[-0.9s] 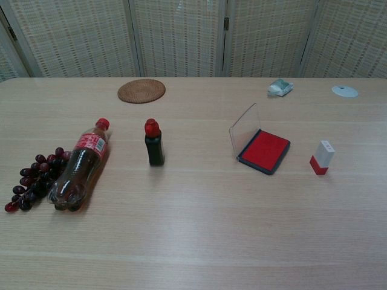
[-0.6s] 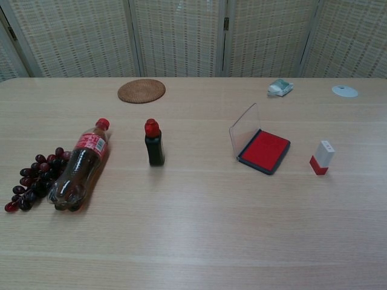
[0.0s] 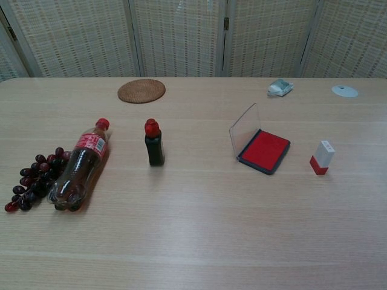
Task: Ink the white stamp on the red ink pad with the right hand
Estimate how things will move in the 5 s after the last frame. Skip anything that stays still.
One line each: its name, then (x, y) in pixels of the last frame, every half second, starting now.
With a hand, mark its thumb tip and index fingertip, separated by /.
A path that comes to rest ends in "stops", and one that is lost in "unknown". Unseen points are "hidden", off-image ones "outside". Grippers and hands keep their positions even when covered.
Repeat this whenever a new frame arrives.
white stamp with red base: (322, 158) (322, 158) (322, 158) (322, 158) (322, 158) (322, 158) (322, 157) (319, 146) (302, 131) (280, 135) (273, 140)
right robot hand: outside (360, 147)/(334, 112) (354, 148)/(329, 116) (348, 157)/(325, 126) (337, 162)/(318, 135) (333, 160)/(318, 142) (326, 156)/(316, 144) (325, 144)/(314, 133) (307, 129)/(298, 118) (283, 132)/(276, 122) (276, 138)/(268, 128)

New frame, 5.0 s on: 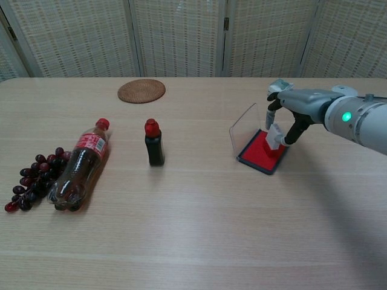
white stamp with red base: (273, 140) (273, 143) (274, 137) (300, 138) (319, 150) (319, 160) (318, 159) (319, 159) (320, 161) (322, 162) (316, 155)
right robot hand: (276, 138)/(268, 128) (274, 141)/(267, 132) (276, 135)/(269, 124) (304, 136)/(295, 125) (324, 150)/(314, 138) (323, 160)/(312, 148) (324, 158)/(313, 146) (324, 158)/(314, 146) (325, 160)/(315, 148) (329, 163)/(315, 145) (339, 162)/(313, 117)

